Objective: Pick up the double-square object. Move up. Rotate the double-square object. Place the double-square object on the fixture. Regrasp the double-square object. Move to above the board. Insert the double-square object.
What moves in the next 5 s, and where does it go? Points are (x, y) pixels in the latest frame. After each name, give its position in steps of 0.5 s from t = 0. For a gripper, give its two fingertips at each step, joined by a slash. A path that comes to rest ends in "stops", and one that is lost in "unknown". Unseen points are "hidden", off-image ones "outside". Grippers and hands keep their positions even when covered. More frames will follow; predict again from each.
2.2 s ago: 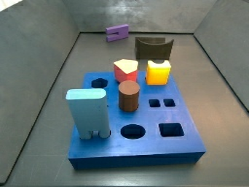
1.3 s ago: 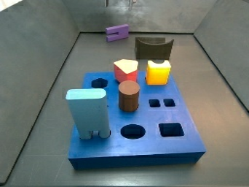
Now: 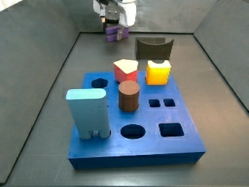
purple double-square block: (117, 33) (116, 34) (115, 34) (116, 32) (114, 24) (108, 30) (110, 30) (110, 30) (110, 32) (110, 32) (108, 33)
gripper: (119, 39)/(106, 32) (116, 38)/(110, 35) (115, 38)/(109, 35) (115, 37)/(109, 34) (113, 29)/(106, 26) (108, 35)/(101, 32) (106, 35)/(103, 31) (105, 35)/(104, 31) (103, 35)/(106, 31) (102, 34)/(107, 31) (101, 34)/(108, 32)

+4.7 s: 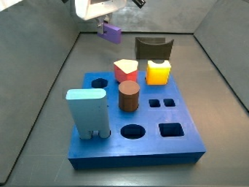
purple double-square block: (109, 33) (107, 33) (105, 34) (103, 35) (103, 43) stops
gripper: (101, 34)/(108, 32) (100, 34)/(109, 32) (100, 33)/(109, 33) (100, 33)/(109, 33) (100, 43)/(109, 43) (100, 43)/(110, 44) (100, 43)/(110, 44) (96, 43)/(114, 44) (94, 35)/(115, 36) (92, 21)/(115, 22) (92, 20)/(114, 20)

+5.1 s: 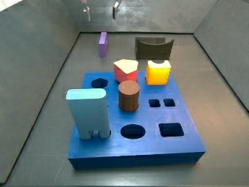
gripper: (92, 21)/(113, 20) (93, 23)/(112, 18) (96, 24)/(109, 17) (100, 25)/(105, 17) (104, 25)/(102, 16) (108, 25)/(98, 17) (111, 24)/(95, 17) (113, 23)/(93, 18) (114, 22)/(92, 19) (114, 27)/(92, 25) (114, 39)/(93, 37)

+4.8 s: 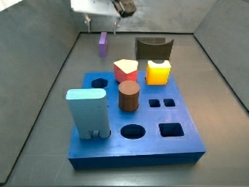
purple double-square block: (103, 45) (103, 45) (103, 45) (103, 45) (103, 45) (103, 45) (103, 45) (103, 45) (103, 45) (103, 43) (102, 34)
gripper: (114, 35)/(92, 33) (114, 45)/(94, 43) (115, 48)/(94, 46) (114, 48)/(94, 46) (114, 48)/(94, 46) (114, 48)/(94, 46) (114, 48)/(94, 46) (114, 48)/(94, 46) (114, 48)/(94, 46) (109, 47)/(100, 47) (109, 38)/(99, 37)

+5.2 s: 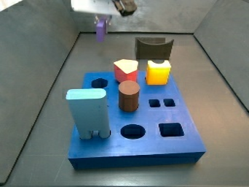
purple double-square block: (101, 29) (100, 16) (98, 5) hidden hidden hidden (135, 0) (141, 0) (148, 1) (155, 1) (155, 19)
gripper: (109, 33)/(99, 32) (108, 22)/(98, 21) (107, 5)/(96, 4) outside outside outside (142, 1)/(131, 1) (151, 2)/(140, 2) (158, 2)/(147, 2) (160, 11)/(149, 10) (159, 31)/(148, 31)

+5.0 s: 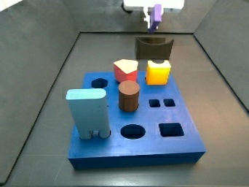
purple double-square block: (155, 19) (154, 36) stops
gripper: (159, 31)/(148, 31) (163, 45)/(144, 44) (167, 35)/(145, 34) (170, 18)/(146, 17) (175, 6)/(148, 4) (178, 2)/outside (177, 2)/outside (175, 0)/outside outside outside outside

